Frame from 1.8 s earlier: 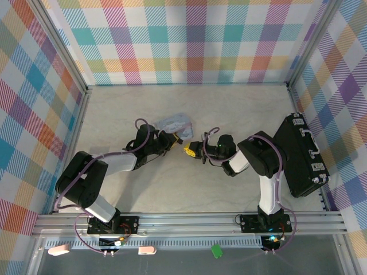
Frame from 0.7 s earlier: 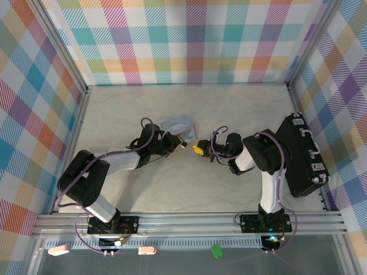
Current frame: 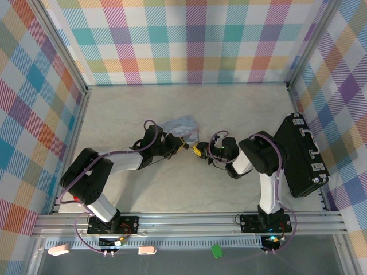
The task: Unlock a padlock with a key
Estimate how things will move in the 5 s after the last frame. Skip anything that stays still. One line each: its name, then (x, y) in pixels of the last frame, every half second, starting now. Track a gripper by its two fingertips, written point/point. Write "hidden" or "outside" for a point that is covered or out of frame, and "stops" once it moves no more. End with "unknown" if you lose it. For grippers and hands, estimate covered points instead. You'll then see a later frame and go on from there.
light blue tin box: (180, 132) (180, 132) (180, 133) (181, 134) (178, 136) (172, 137) stops
small black padlock: (185, 146) (186, 147) (186, 148) (186, 150) (180, 151) (168, 153) (165, 154) hidden hidden hidden hidden
small silver key on a ring: (192, 149) (192, 150) (191, 153) (173, 169) (163, 177) (163, 176) (163, 176) (163, 176) (163, 177) (162, 178) (163, 170)
robot's left gripper: (185, 142)/(185, 142) (185, 142)/(185, 141) (185, 145)/(186, 144) (186, 145)/(186, 145) (179, 147)/(180, 147) (163, 148)/(165, 148) (141, 149)/(151, 144) (114, 154)/(127, 147) (112, 156)/(126, 151) (112, 157)/(126, 151) (119, 157)/(133, 152)
robot's right gripper: (193, 145)/(193, 145) (194, 145)/(194, 145) (195, 149)/(195, 149) (186, 152)/(186, 152) (195, 154)/(195, 154) (190, 161)/(193, 161) (177, 169)/(182, 167) (162, 172)/(167, 169) (161, 173)/(166, 169) (162, 173)/(164, 171) (167, 168)/(168, 168)

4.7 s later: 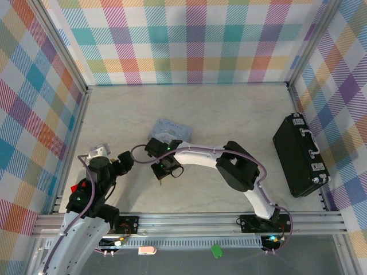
small silver key on a ring: (160, 179) (166, 165) (171, 150) (172, 146) (172, 149) (170, 148) (168, 148) (169, 151) (173, 152) (177, 147) (179, 146)
robot's left gripper: (112, 157)/(127, 151) (127, 155)/(140, 151) (150, 153)/(158, 149) (166, 158)/(169, 151) (155, 149)/(155, 140) (162, 152)/(162, 143) (165, 152)/(165, 142) (168, 151)/(167, 143) (168, 150)/(168, 144) (165, 150)/(170, 143) (169, 142)/(176, 146)
robot's right gripper: (161, 172)/(161, 172) (171, 161)/(171, 161) (172, 148)/(172, 148) (173, 142)/(173, 142) (173, 146)/(173, 146) (171, 145)/(171, 145) (168, 145)/(169, 145) (169, 149)/(169, 148) (172, 151)/(172, 151) (178, 144)/(178, 144) (183, 143)/(183, 143)

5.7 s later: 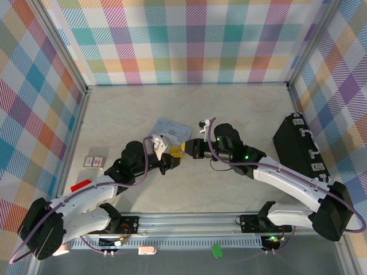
small silver key on a ring: (182, 146) (182, 147) (194, 143) (207, 143) (206, 150) (203, 151) stops
robot's left gripper: (181, 148)/(183, 153) (183, 151)/(183, 151) (183, 147)/(183, 147) (192, 148)/(192, 148) (197, 149)/(197, 149) (198, 151)/(198, 151) (200, 151)/(200, 151) (194, 149)/(195, 155) (163, 136)/(169, 140) (152, 153)/(161, 153) (159, 157)/(166, 156)
robot's right gripper: (183, 143)/(183, 143) (184, 143)/(184, 143) (191, 139)/(200, 138) (212, 145)/(215, 149) (207, 148)/(209, 152) (202, 149)/(204, 152) (202, 151)/(203, 153) (207, 153)/(207, 153) (210, 151)/(210, 151) (208, 150)/(208, 150) (207, 151)/(207, 152)

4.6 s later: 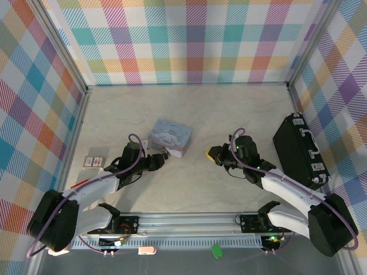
light blue tin box: (170, 137) (170, 137) (171, 136) (172, 135) (174, 138) (177, 139) (181, 138) (183, 137) (185, 136) (184, 137) (182, 143)
small black padlock: (165, 155) (165, 155) (165, 154) (166, 152) (170, 152) (176, 152) (183, 151) (186, 148) (188, 145) (188, 149) (184, 159)
small silver key on a ring: (205, 152) (205, 153) (204, 154) (203, 154) (198, 157) (192, 159) (192, 158) (193, 155) (194, 152) (198, 152) (205, 152)
robot's left gripper: (153, 155)/(162, 155) (159, 156)/(167, 156) (162, 155)/(168, 155) (167, 153)/(169, 153) (173, 155)/(174, 155) (177, 156)/(178, 156) (185, 152)/(186, 152) (188, 150)/(189, 150) (190, 147)/(191, 147) (189, 151)/(189, 151) (183, 166)/(184, 166)
robot's right gripper: (208, 150)/(208, 150) (207, 151)/(207, 152) (206, 152)/(206, 152) (205, 152)/(206, 152) (201, 155)/(201, 155) (194, 156)/(194, 156) (194, 159)/(195, 159) (198, 150)/(198, 151) (197, 151)/(197, 151) (202, 150)/(202, 150) (213, 148)/(214, 148)

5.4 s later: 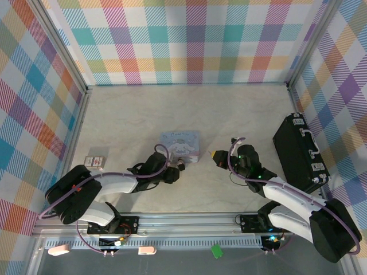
light blue tin box: (180, 147) (180, 146) (181, 144) (182, 144) (182, 145) (178, 143) (176, 140) (175, 137) (173, 135) (173, 132) (173, 131)
small black padlock: (181, 166) (181, 165) (182, 163) (183, 161) (183, 160) (180, 159) (178, 157) (179, 155) (179, 151) (180, 149) (181, 148)
small silver key on a ring: (210, 153) (210, 153) (210, 153) (205, 156) (196, 159) (190, 156) (188, 156) (188, 160) (189, 156) (188, 153) (188, 151)
robot's left gripper: (174, 169)/(179, 170) (177, 164)/(183, 166) (181, 159)/(185, 161) (182, 161)/(184, 161) (187, 161)/(188, 161) (183, 159)/(184, 159) (180, 156)/(181, 156) (180, 151)/(181, 150) (180, 148)/(181, 147) (181, 144)/(181, 143) (181, 144)/(181, 143)
robot's right gripper: (214, 152)/(215, 152) (214, 152)/(214, 152) (215, 152)/(215, 152) (211, 156)/(211, 156) (201, 159)/(201, 159) (196, 151)/(196, 151) (193, 155)/(193, 155) (191, 157)/(191, 157) (192, 154)/(192, 154) (192, 150)/(192, 150) (191, 149)/(191, 149)

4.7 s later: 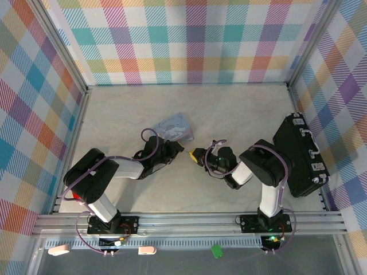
light blue tin box: (173, 131) (173, 130) (173, 129) (172, 128) (174, 129) (176, 131) (176, 131) (176, 131) (176, 132) (175, 137) (174, 141)
small black padlock: (181, 148) (181, 147) (182, 145) (182, 143) (183, 142) (183, 142) (183, 143) (183, 143) (183, 143) (177, 147) (171, 151)
small silver key on a ring: (188, 152) (188, 151) (188, 149) (187, 147) (189, 143) (191, 142) (190, 143) (189, 143) (186, 144) (181, 149) (176, 154)
robot's left gripper: (181, 145)/(181, 143) (181, 144)/(181, 142) (182, 142)/(183, 141) (182, 142)/(183, 141) (183, 138)/(183, 137) (184, 139)/(185, 138) (184, 139)/(185, 138) (184, 139)/(184, 138) (184, 140)/(184, 139) (174, 143)/(175, 142) (171, 147)/(172, 146)
robot's right gripper: (192, 150)/(192, 150) (191, 148)/(191, 148) (191, 147)/(191, 147) (190, 146)/(190, 146) (191, 143)/(191, 143) (193, 139)/(193, 139) (193, 140)/(193, 140) (191, 142)/(191, 142) (190, 142)/(190, 142) (193, 147)/(199, 147) (178, 167)/(182, 159)

